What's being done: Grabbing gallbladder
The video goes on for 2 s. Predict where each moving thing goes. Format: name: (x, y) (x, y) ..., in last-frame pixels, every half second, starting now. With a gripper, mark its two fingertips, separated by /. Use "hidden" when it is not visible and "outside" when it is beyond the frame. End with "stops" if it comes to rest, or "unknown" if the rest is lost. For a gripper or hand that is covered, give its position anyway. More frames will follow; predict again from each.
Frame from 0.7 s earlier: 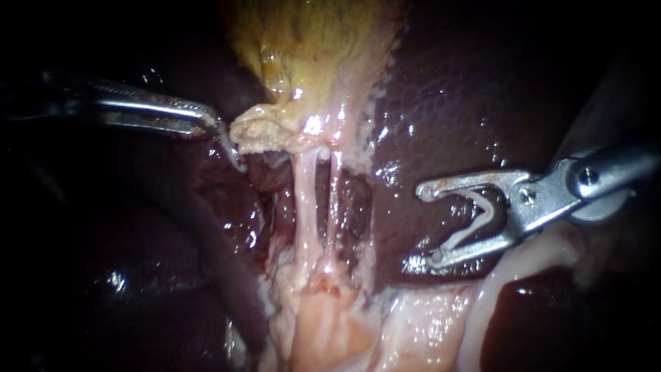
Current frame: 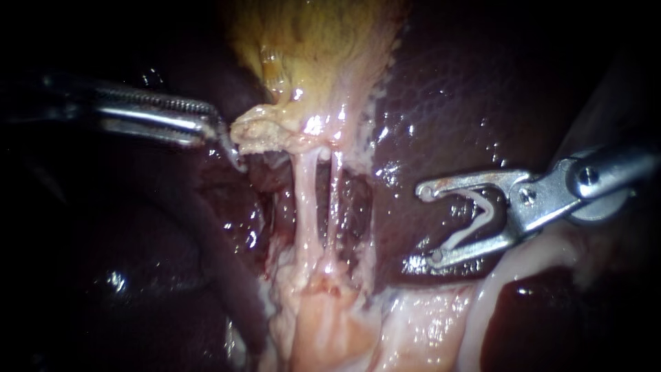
left gripper: (224, 128)/(218, 143) (247, 122)/(249, 152) (271, 116)/(281, 162) (265, 124)/(268, 138) (242, 114)/(241, 125)

